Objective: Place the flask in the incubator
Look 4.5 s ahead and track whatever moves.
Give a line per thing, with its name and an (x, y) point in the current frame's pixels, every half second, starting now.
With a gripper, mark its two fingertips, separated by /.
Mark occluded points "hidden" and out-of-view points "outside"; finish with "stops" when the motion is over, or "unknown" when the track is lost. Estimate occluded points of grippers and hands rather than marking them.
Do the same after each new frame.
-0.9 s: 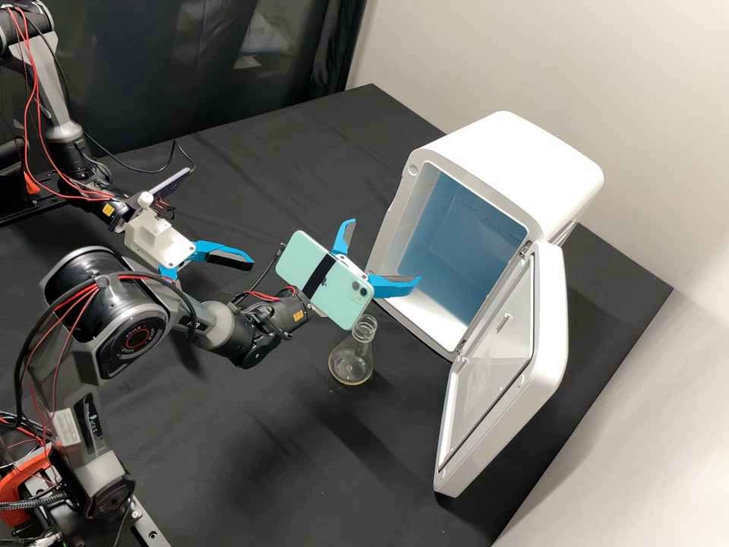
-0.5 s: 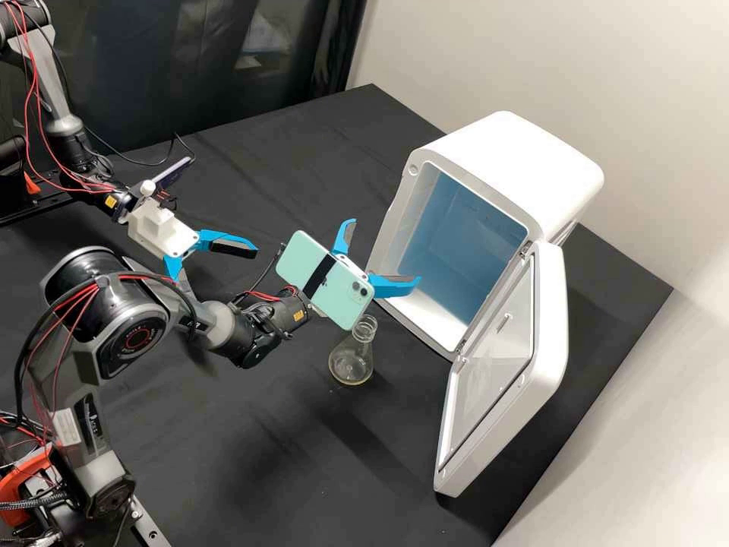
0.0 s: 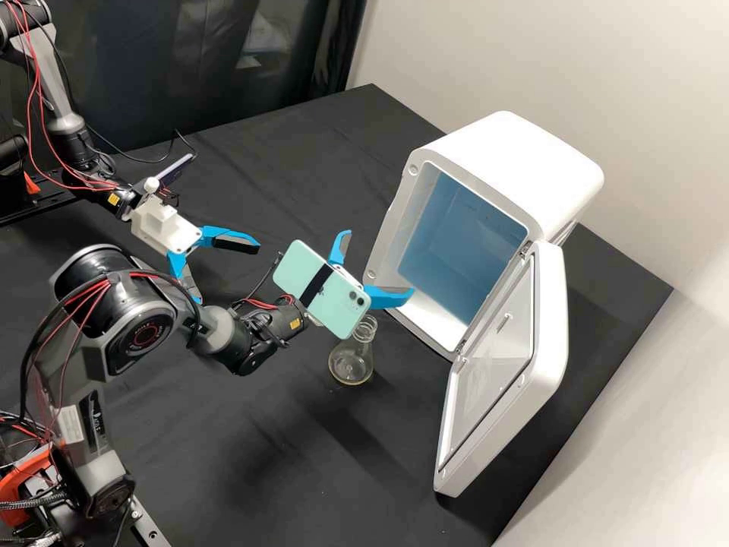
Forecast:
clear glass conical flask: (353, 353) (353, 353) (353, 353) (353, 353) (353, 353) (353, 353) (352, 352) (352, 349) (356, 337) (364, 322)
robot's left gripper: (189, 294)/(246, 242) (189, 294)/(246, 242) (188, 294)/(245, 242) (188, 294)/(245, 242) (188, 294)/(245, 242) (191, 289)/(248, 237) (205, 282)/(254, 231) stops
robot's right gripper: (408, 297)/(355, 244) (409, 328)/(361, 273) (409, 352)/(364, 296) (395, 364)/(352, 311) (391, 351)/(364, 318) (391, 350)/(365, 318) (391, 350)/(365, 318) (390, 351)/(363, 318) (404, 324)/(377, 287) (416, 311)/(388, 275)

